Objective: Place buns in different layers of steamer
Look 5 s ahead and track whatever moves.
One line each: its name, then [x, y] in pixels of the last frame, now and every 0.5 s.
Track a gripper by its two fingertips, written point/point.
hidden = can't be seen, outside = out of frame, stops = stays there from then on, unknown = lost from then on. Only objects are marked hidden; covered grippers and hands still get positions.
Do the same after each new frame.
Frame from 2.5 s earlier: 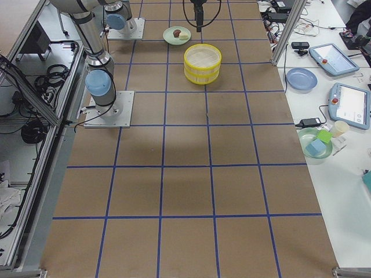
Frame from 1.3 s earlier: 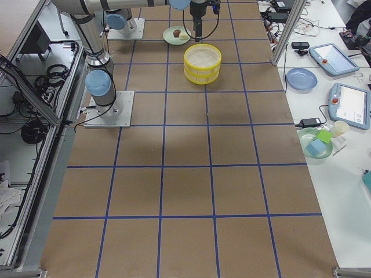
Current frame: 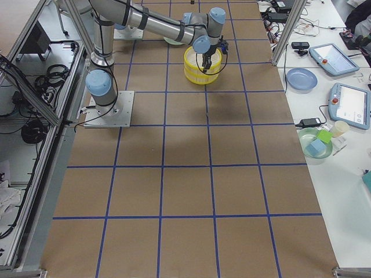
yellow steamer layer: [202, 59] [202, 54] [201, 48] [198, 40] [195, 34] [195, 34] [196, 41] [196, 48] [196, 51] stops
right gripper: [205, 71]/[205, 67] [205, 66]/[205, 62] [204, 60]/[204, 57] [201, 52]/[201, 49] [198, 46]/[198, 43] [197, 45]/[197, 43] [199, 53]/[199, 51] [201, 62]/[201, 60] [201, 65]/[201, 62] stops

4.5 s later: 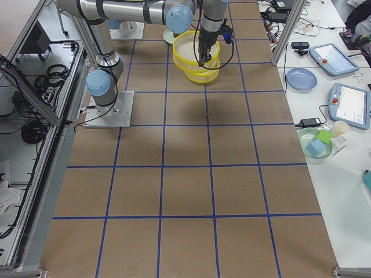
yellow steamer layer: [196, 51] [198, 52] [201, 53] [203, 54] [203, 55] [203, 56] stops
brown bun: [177, 33] [177, 33] [177, 33] [177, 33] hidden hidden hidden hidden hidden [189, 24] [194, 25]
right gripper: [201, 65]/[201, 63] [203, 66]/[203, 64] [205, 67]/[205, 65] [207, 67]/[207, 65] [207, 67]/[207, 65] [207, 67]/[207, 65] [207, 68]/[207, 65] [206, 69]/[206, 67] [205, 54]/[205, 51] [204, 38]/[204, 35] [205, 35]/[205, 31]
left gripper: outside outside outside outside outside [176, 33]/[180, 33] [176, 33]/[180, 33] [176, 32]/[180, 32] [181, 29]/[185, 29] [185, 26]/[191, 26] [191, 26]/[196, 26]

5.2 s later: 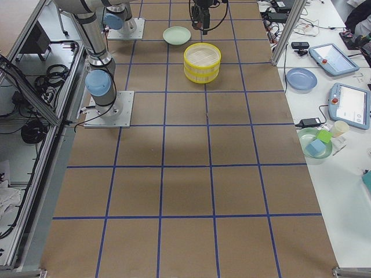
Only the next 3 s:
brown bun: [196, 25] [196, 37] [195, 49] [195, 60] stops
left gripper: [194, 26]/[198, 26] [195, 29]/[201, 29] [197, 31]/[203, 32] [198, 33]/[205, 35] outside outside outside

